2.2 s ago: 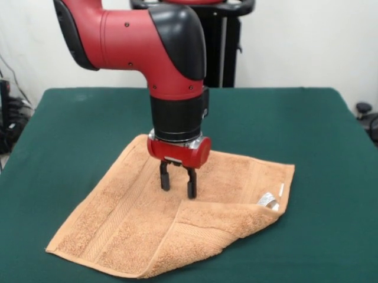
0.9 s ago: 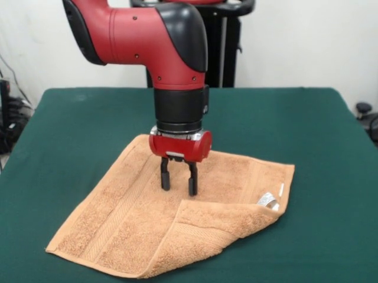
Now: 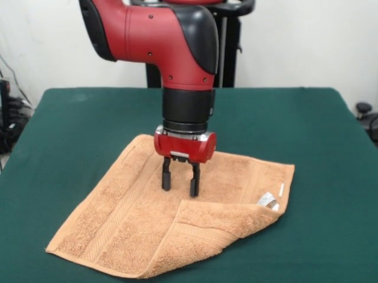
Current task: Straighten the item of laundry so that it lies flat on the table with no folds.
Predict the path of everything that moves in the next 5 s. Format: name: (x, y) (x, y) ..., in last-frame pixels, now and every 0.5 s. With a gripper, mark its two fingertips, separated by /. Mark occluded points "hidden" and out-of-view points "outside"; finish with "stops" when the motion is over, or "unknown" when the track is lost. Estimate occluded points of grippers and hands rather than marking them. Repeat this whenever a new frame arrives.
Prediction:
gripper: (191, 194)/(171, 189) (190, 196)/(170, 190) (189, 198)/(170, 191) (189, 198)/(169, 190) (175, 187)/(157, 179) (157, 179)/(140, 170) (164, 172)/(147, 164) (167, 169)/(150, 161) (157, 164)/(157, 164) (157, 162)/(157, 162) (165, 147)/(165, 147)

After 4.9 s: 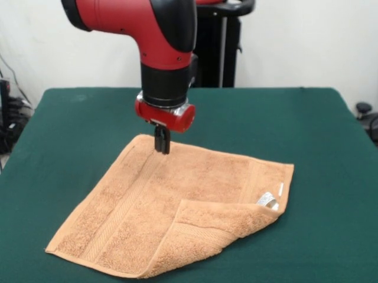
orange towel: (167, 206) (167, 206) (166, 206) (166, 206) (166, 206) (165, 203) (162, 194) (161, 186) (159, 176) (157, 162) (157, 162)
gripper: (162, 152)/(162, 152) (166, 145)/(166, 145) (161, 147)/(161, 147) (161, 147)/(161, 147) (161, 146)/(161, 146) (160, 143)/(160, 143) (154, 136)/(154, 136) (156, 130)/(156, 130) (156, 124)/(156, 124) (149, 100)/(149, 100) (155, 87)/(155, 87)

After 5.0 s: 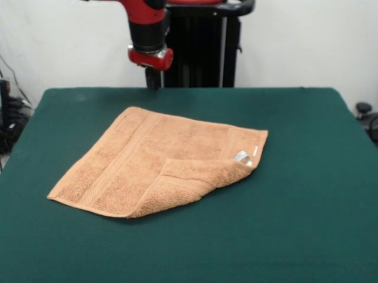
gripper: (154, 87)/(154, 87) (163, 88)/(163, 88) (163, 91)/(163, 91) (170, 93)/(170, 93) (177, 102)/(177, 102) (180, 114)/(180, 114) (180, 114)/(180, 114) (180, 114)/(180, 114) (180, 114)/(180, 114) (175, 118)/(175, 118) (164, 118)/(164, 118)

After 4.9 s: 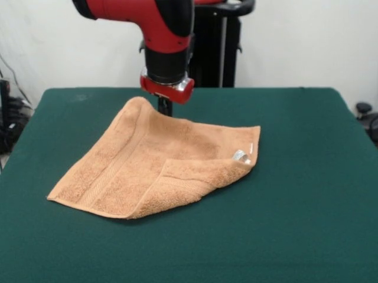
gripper: (167, 118)/(167, 118) (157, 125)/(157, 125) (160, 126)/(160, 126) (171, 111)/(171, 111) (192, 92)/(192, 92) (200, 91)/(200, 91) (199, 94)/(199, 94) (194, 102)/(194, 102) (179, 112)/(179, 112) (164, 149)/(164, 149) (170, 180)/(170, 180)

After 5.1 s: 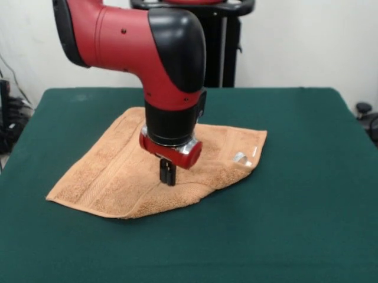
gripper: (169, 182)/(169, 182) (167, 184)/(167, 184) (167, 184)/(167, 184) (165, 184)/(165, 184) (164, 184)/(164, 184) (155, 181)/(153, 180) (157, 183)/(139, 172) (155, 182)/(136, 172) (157, 193)/(139, 183) (161, 205)/(143, 194) (161, 205)/(143, 194)

